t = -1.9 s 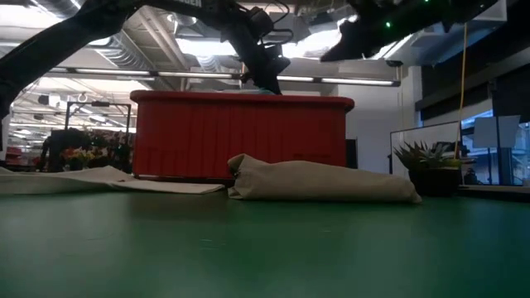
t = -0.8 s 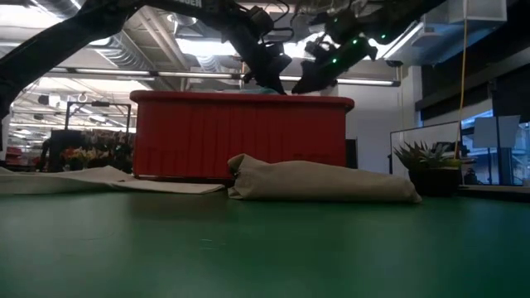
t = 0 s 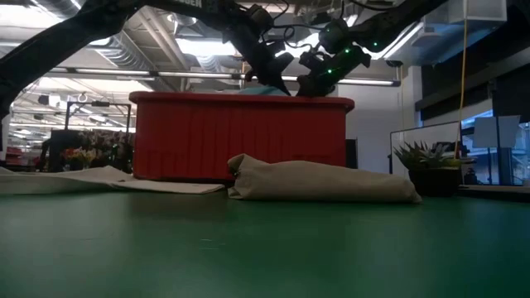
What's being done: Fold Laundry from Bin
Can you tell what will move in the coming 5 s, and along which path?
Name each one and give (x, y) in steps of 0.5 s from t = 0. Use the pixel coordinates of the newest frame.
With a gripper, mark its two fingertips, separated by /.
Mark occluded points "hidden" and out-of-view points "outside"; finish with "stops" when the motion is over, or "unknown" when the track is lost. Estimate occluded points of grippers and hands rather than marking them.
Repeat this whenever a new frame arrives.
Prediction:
dark shorts with white logo: hidden hidden hidden (297, 91) (308, 56) (308, 38) (317, 26) (327, 15) (338, 4) (354, 1) (353, 0)
light blue cloth: (258, 94) (260, 93) (265, 92) (282, 89) hidden hidden hidden hidden hidden hidden hidden
left gripper: (291, 97)/(288, 97) (292, 97)/(289, 97) (286, 91)/(282, 91) (270, 62)/(265, 63) (262, 23)/(251, 25) outside outside outside outside outside outside
right gripper: (293, 101)/(305, 103) (293, 100)/(298, 101) (289, 86)/(292, 88) (300, 47)/(304, 49) (316, 4)/(320, 6) outside outside outside outside outside outside

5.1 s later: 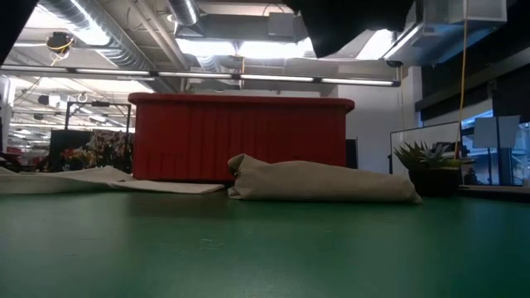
dark shorts with white logo: (352, 0) (354, 0) (357, 0) (359, 0) (359, 0) (359, 0) (358, 0) (358, 0) (358, 0) (352, 0) (340, 10)
left gripper: outside outside (272, 81)/(306, 55) (248, 76)/(276, 29) (239, 66)/(244, 14) (293, 22)/(277, 8) (321, 37)/(311, 23) (327, 41)/(318, 28) (332, 45)/(326, 34) (323, 39)/(319, 33) (290, 34)/(288, 31)

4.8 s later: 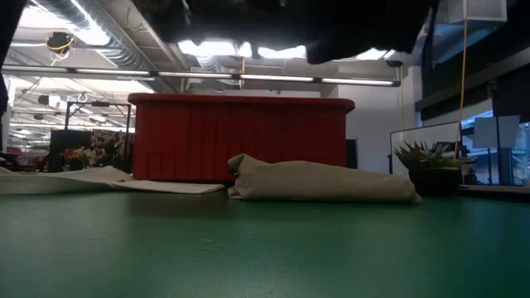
dark shorts with white logo: (348, 0) (327, 25) (308, 87) (291, 114) (288, 124) stops
left gripper: (315, 35)/(313, 31) (253, 33)/(251, 30) (215, 48)/(217, 45) (178, 74)/(181, 72) (167, 79)/(171, 76) stops
right gripper: outside outside (352, 7)/(356, 8) (333, 55)/(338, 58) (330, 56)/(348, 65) (314, 31)/(358, 32) (388, 26)/(397, 21) (408, 61)/(417, 80) (401, 110)/(413, 122) (404, 161)/(414, 170) (384, 161)/(394, 171)

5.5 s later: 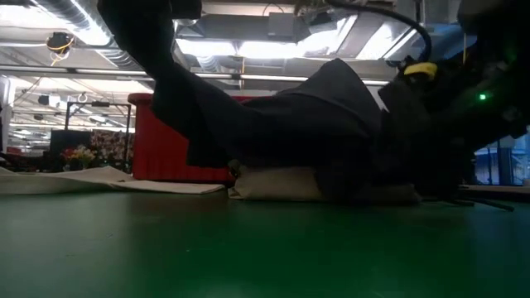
dark shorts with white logo: (287, 127) (287, 125) (286, 123) (298, 118) (319, 109) (346, 141) (342, 159) (340, 161) stops
left gripper: (164, 80)/(168, 78) (164, 80)/(168, 78) (157, 84)/(161, 81) (140, 85)/(144, 83) (116, 85)/(120, 82) (123, 86)/(129, 83) (110, 62)/(139, 67) (101, 74)/(144, 72) (137, 171)/(151, 167) (130, 201)/(155, 198) (135, 201)/(158, 197)
right gripper: (364, 161)/(374, 172) (363, 151)/(367, 157) (375, 140)/(378, 144) (421, 124)/(425, 129) (488, 107)/(492, 111) outside outside outside outside outside outside

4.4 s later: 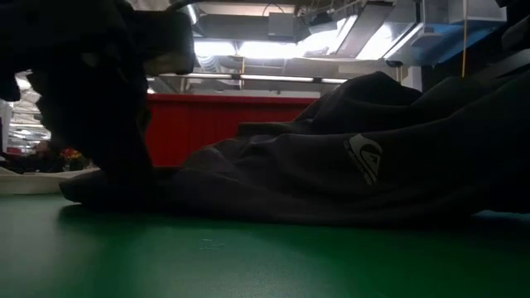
dark shorts with white logo: (340, 161) (340, 163) (340, 163) (340, 163) (340, 165) (337, 148) (328, 115) (298, 86) (280, 70) (271, 46) (276, 51)
left gripper: (128, 201)/(155, 199) (134, 201)/(158, 197) (117, 206)/(143, 203) (147, 199)/(166, 195) (188, 196)/(198, 192) (205, 111)/(211, 108) outside outside outside outside outside

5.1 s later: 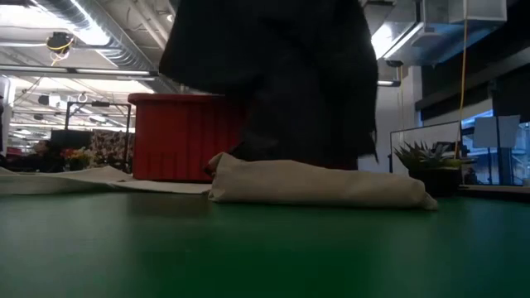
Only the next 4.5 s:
dark shorts with white logo: (277, 54) (286, 66) (299, 77) (315, 91) (297, 112) (300, 175) (306, 212) stops
left gripper: outside outside outside (128, 17)/(132, 14) outside outside outside (84, 86)/(76, 41) (142, 100)/(177, 63) (214, 122)/(252, 105)
right gripper: outside outside outside outside outside outside outside outside (464, 73)/(484, 70) (452, 104)/(470, 98)

